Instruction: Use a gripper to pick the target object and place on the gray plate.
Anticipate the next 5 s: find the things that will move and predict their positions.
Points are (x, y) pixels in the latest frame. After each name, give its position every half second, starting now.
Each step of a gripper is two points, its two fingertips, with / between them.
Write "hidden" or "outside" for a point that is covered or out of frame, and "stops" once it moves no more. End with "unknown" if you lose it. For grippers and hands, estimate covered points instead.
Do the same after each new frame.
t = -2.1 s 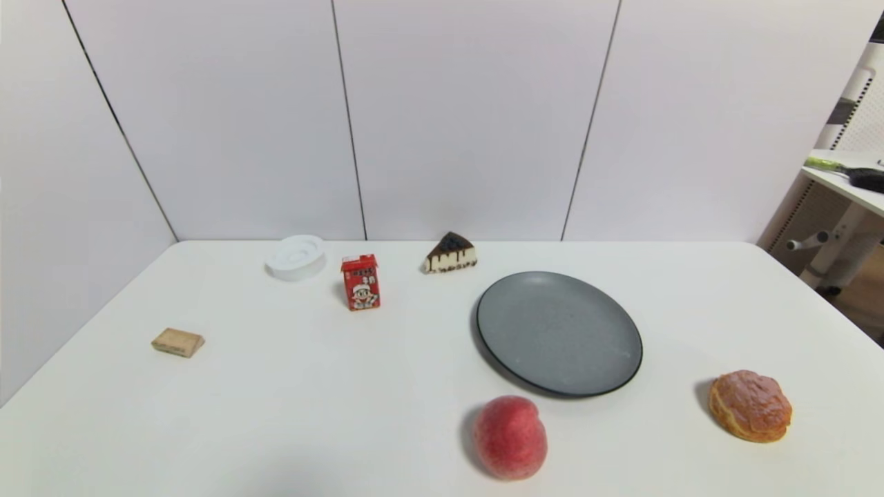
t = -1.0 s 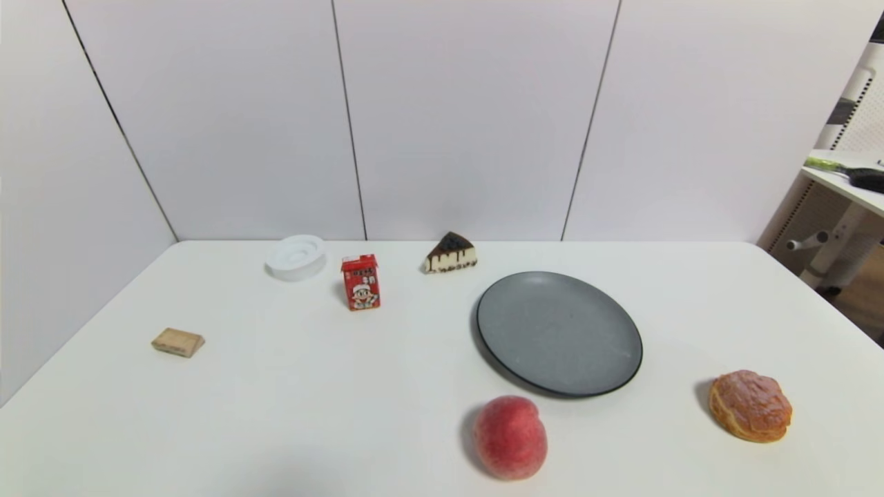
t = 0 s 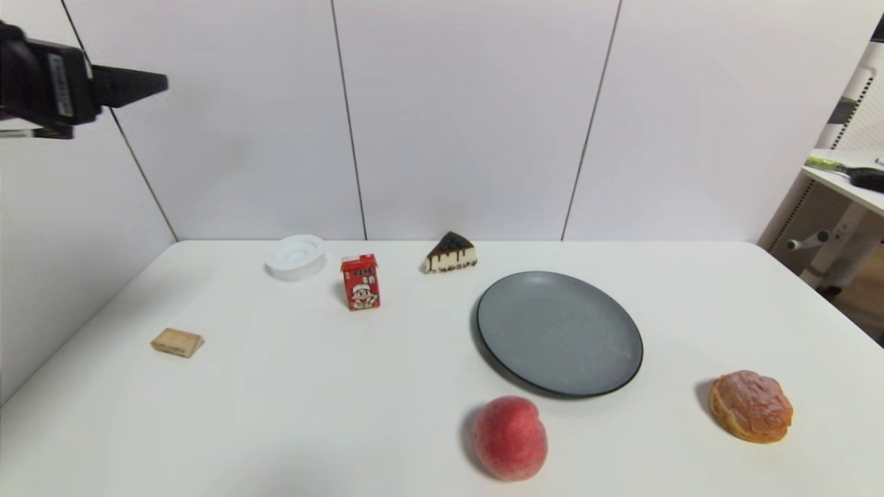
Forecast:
white round plastic lid: (296, 258) (296, 258) (296, 258) (296, 258) (296, 258) (296, 258) (296, 258) (297, 254) (298, 250) (292, 221) (325, 166)
robot's left gripper: (76, 57)/(166, 78) (247, 139)/(291, 156) (280, 199)/(314, 221) (294, 228)/(325, 250) (291, 235)/(324, 257) (298, 240)/(330, 262) (300, 247)/(332, 269) (306, 255)/(325, 268) (312, 256)/(316, 259) (303, 227)/(307, 230) (310, 150)/(314, 154)

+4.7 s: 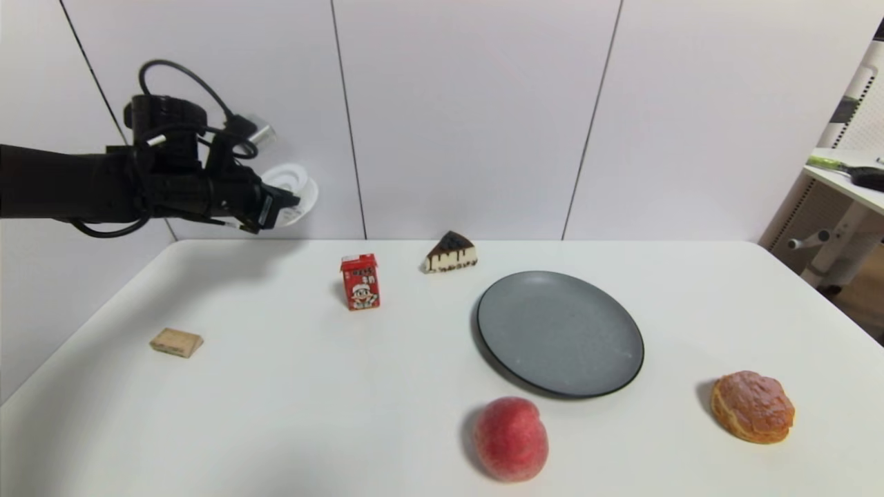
white round plastic lid: (286, 195) (358, 140) (494, 225) (575, 294) (580, 330) (577, 338) stops
robot's left gripper: (293, 193)/(298, 196) (356, 139)/(360, 143) (506, 221)/(510, 228) (584, 302)/(588, 309) (585, 314)/(601, 342) (571, 257)/(603, 307) (369, 151)/(415, 214) (33, 227)/(131, 288) outside outside outside

